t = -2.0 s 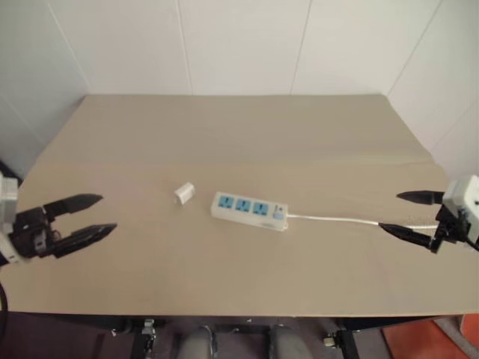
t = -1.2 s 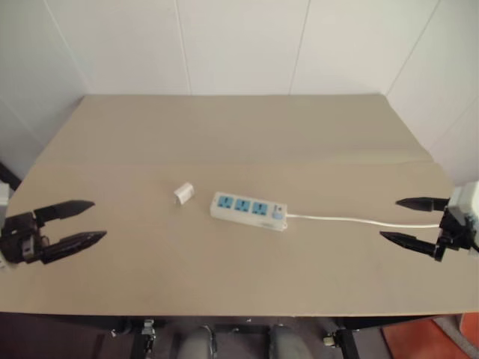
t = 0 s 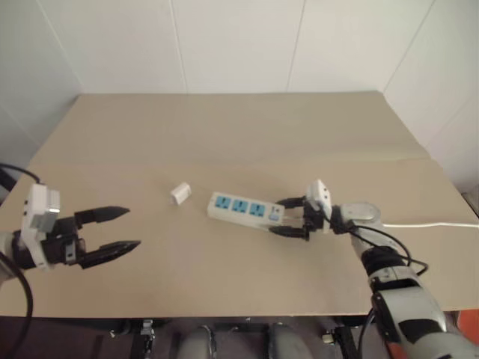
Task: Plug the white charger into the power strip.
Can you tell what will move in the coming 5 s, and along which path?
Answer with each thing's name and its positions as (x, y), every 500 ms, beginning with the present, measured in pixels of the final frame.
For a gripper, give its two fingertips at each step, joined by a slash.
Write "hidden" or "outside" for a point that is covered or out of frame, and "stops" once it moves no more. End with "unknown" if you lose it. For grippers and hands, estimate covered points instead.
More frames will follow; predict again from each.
white charger: (180, 194) (180, 194) (180, 194) (180, 194) (179, 194) (175, 194) (174, 194) (174, 194) (191, 177) (218, 171) (225, 207)
white power strip with blue sockets: (246, 211) (246, 212) (245, 212) (244, 213) (233, 239) (228, 243) stops
left gripper: (130, 210)/(141, 242) (132, 205)/(142, 236) (135, 203)/(146, 235) (135, 195)/(147, 227) (176, 160)/(162, 162) (187, 181)/(154, 191) (192, 194)/(156, 207) (189, 197)/(161, 207) (204, 174)/(189, 179) (232, 157)/(227, 162) (237, 188)/(237, 198)
right gripper: (274, 203)/(268, 229) (272, 204)/(263, 230) (272, 203)/(266, 229) (272, 206)/(266, 230) (262, 222)/(261, 251) (257, 225)/(257, 255) stops

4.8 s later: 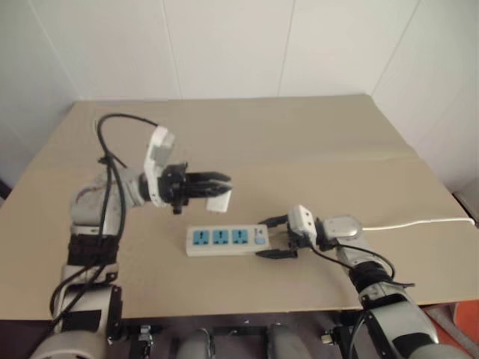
white charger: (219, 199) (234, 218) (238, 225) (242, 231) (241, 232) (237, 233) (232, 234) (232, 236) (233, 237) stops
left gripper: (231, 179)/(232, 188) (245, 202)/(245, 215) (250, 211)/(249, 222) (253, 218)/(252, 228) (251, 220)/(250, 231) (248, 221)/(246, 234) (240, 221)/(239, 234) (241, 224)/(239, 237) (242, 227)/(241, 239) stops

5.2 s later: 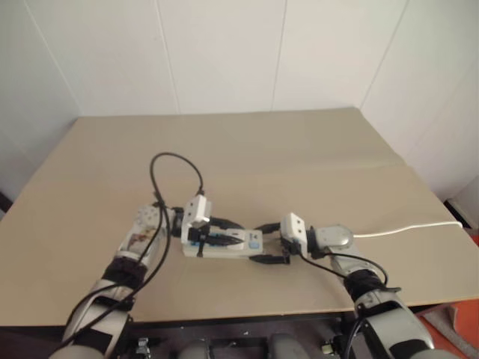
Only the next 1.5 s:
white charger: (236, 239) (234, 240) (239, 236) (244, 234)
left gripper: (245, 229)/(245, 242) (229, 223)/(228, 254) (185, 210)/(182, 243) (131, 219)/(133, 254)
right gripper: (253, 230)/(249, 258) (251, 229)/(248, 258) (256, 225)/(254, 259) (327, 209)/(326, 247)

